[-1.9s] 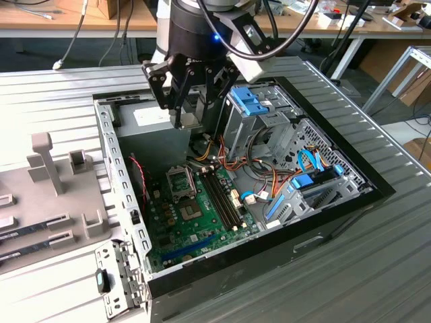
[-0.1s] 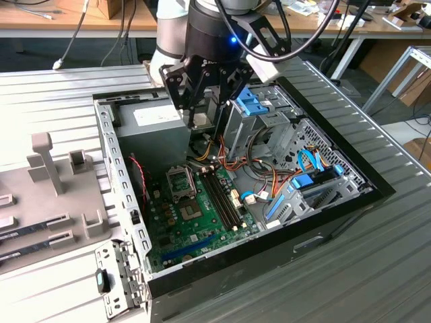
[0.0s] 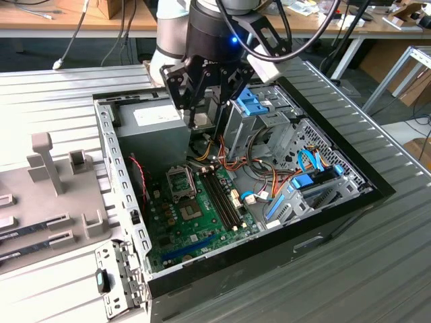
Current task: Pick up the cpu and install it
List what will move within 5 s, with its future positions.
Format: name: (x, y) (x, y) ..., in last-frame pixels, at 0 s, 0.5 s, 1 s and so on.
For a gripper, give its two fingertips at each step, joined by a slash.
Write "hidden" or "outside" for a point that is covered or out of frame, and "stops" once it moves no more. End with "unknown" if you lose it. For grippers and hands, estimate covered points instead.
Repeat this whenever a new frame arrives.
square silver CPU chip: (201, 120) (205, 120) (211, 120) (216, 120) (221, 120) (226, 120) (233, 120) (243, 119) (247, 119) stops
gripper: (210, 119)/(189, 123) (214, 119)/(193, 123) (220, 119)/(200, 123) (224, 119)/(205, 123) (229, 119)/(209, 123) (233, 119)/(214, 122) (237, 118)/(218, 122) (248, 117)/(230, 121) (255, 117)/(237, 121) stops

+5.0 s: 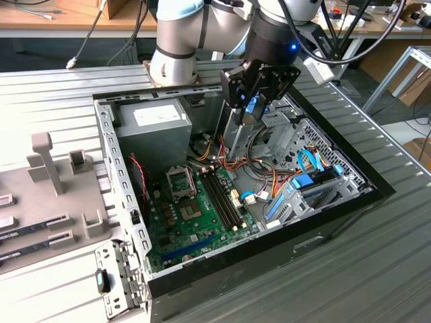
square silver CPU chip: (249, 119) (248, 120) (248, 122) (248, 123) (249, 124) (249, 126) (249, 128) (250, 129) (250, 130) stops
gripper: (255, 117)/(237, 121) (254, 119)/(237, 122) (254, 120)/(237, 124) (254, 121)/(237, 125) (255, 122)/(237, 126) (255, 124)/(237, 128) (255, 125)/(238, 129) (255, 126)/(238, 130) (256, 127)/(238, 131) stops

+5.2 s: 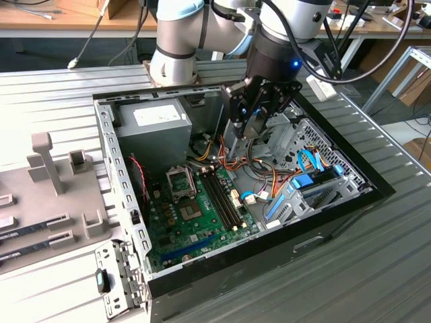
square silver CPU chip: (251, 133) (251, 135) (251, 136) (251, 137) (251, 138) (251, 139) (251, 140) stops
gripper: (256, 130)/(238, 134) (256, 131)/(239, 135) (256, 132)/(239, 136) (256, 133)/(239, 137) (257, 134)/(239, 138) (257, 135)/(239, 139) (257, 136)/(239, 140) stops

